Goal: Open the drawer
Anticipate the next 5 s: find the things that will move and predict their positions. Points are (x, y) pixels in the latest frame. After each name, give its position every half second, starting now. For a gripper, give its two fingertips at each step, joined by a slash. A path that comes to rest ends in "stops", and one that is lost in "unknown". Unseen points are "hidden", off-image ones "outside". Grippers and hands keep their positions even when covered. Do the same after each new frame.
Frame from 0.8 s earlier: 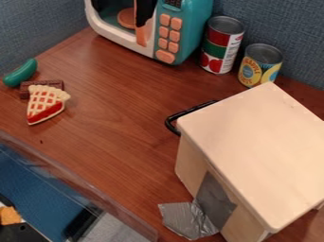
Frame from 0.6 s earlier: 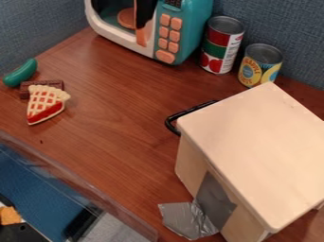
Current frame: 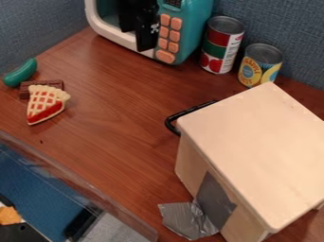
wooden drawer with red front and black handle: (244, 157) (244, 157) (244, 157) (244, 157) (244, 157) (244, 157) (234, 144) (221, 130) (214, 122) (208, 115) (202, 109)
black robot gripper: (146, 50)/(128, 31) (167, 67)/(151, 50) (196, 95)/(179, 77) (201, 113)/(183, 94) (197, 125)/(178, 106) (192, 128)/(179, 115) (180, 118)/(170, 108) (169, 106)/(160, 97) (164, 99)/(155, 91) (160, 94)/(151, 86) (156, 89)/(147, 80)

